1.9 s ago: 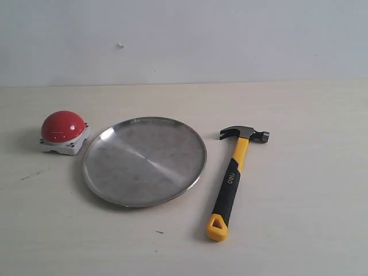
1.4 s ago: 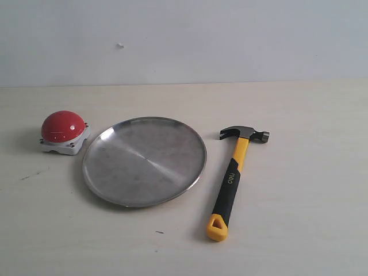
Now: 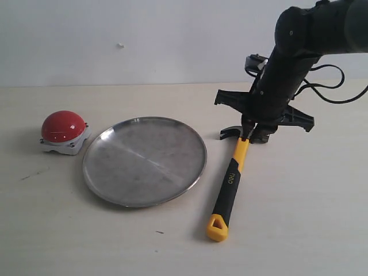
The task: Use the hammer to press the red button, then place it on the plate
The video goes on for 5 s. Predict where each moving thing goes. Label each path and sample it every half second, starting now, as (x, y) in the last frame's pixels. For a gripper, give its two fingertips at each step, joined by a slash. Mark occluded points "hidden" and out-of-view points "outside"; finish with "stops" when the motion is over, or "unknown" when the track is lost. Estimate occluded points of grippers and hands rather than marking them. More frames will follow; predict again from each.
yellow and black claw hammer: (233, 179) (233, 179) (236, 179) (238, 179) (243, 160) (249, 126) (252, 96) (247, 81) stops
robot's left gripper: outside outside outside outside outside outside outside outside (123, 91)/(149, 100) (216, 95)/(245, 110) (231, 101)/(258, 114)
robot's right gripper: (242, 138)/(250, 141) (224, 138)/(249, 146) (229, 150)/(252, 157) (235, 152)/(249, 155) (233, 117)/(248, 119) (242, 44)/(258, 45) (240, 62)/(256, 63) (238, 43)/(253, 44) stops

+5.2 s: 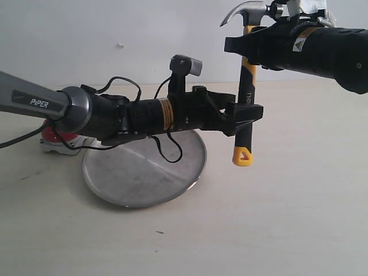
yellow and black claw hammer: (247, 82) (247, 82) (247, 82) (247, 82) (246, 82) (245, 82) (217, 77) (140, 57) (71, 98) (21, 133) (11, 130)
robot's left gripper: (236, 101)/(262, 112) (245, 117)/(271, 128) (251, 114)/(269, 122) (252, 109)/(271, 116) (254, 112)/(264, 115) (252, 110)/(261, 113) (219, 95)/(228, 95) (136, 75)/(147, 77) (70, 100)/(84, 104) (4, 154)/(20, 156) (5, 152)/(20, 153)
robot's right gripper: (238, 44)/(253, 45) (238, 44)/(253, 45) (238, 44)/(253, 45) (238, 44)/(253, 45) (238, 43)/(253, 45) (235, 39)/(256, 41) (231, 33)/(267, 29) (242, 15)/(279, 10) (250, 25)/(272, 22) stops

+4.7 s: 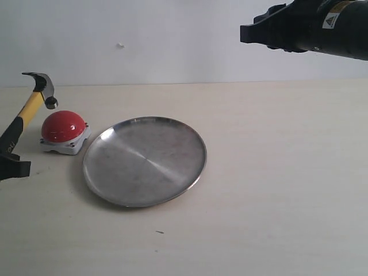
yellow and black claw hammer: (11, 138) (10, 125) (15, 112) (29, 97) (48, 94) (79, 113) (113, 132) (146, 140) (141, 144) (141, 148) (145, 155)
robot's left gripper: (1, 158)/(17, 159) outside/(13, 121) (25, 170)/(40, 170) (10, 107)/(26, 107) (46, 111)/(59, 111) (83, 131)/(93, 130) (130, 144)/(139, 141) (149, 154)/(158, 151) (145, 158)/(155, 154) (145, 163)/(154, 159) (146, 166)/(155, 163)
robot's right gripper: (253, 25)/(269, 22) (253, 25)/(269, 23) (253, 24)/(269, 22) (253, 22)/(269, 20) (263, 19)/(267, 19) (313, 29)/(313, 28) outside outside stops

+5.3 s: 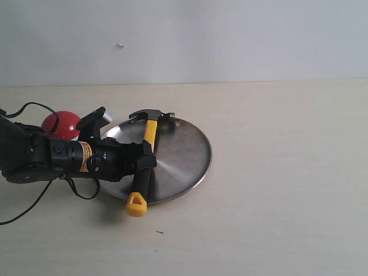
robot's left gripper: (144, 167)/(157, 162) (141, 163)/(160, 156) (119, 130)/(142, 124) (82, 103)/(83, 103) outside outside outside outside outside stops

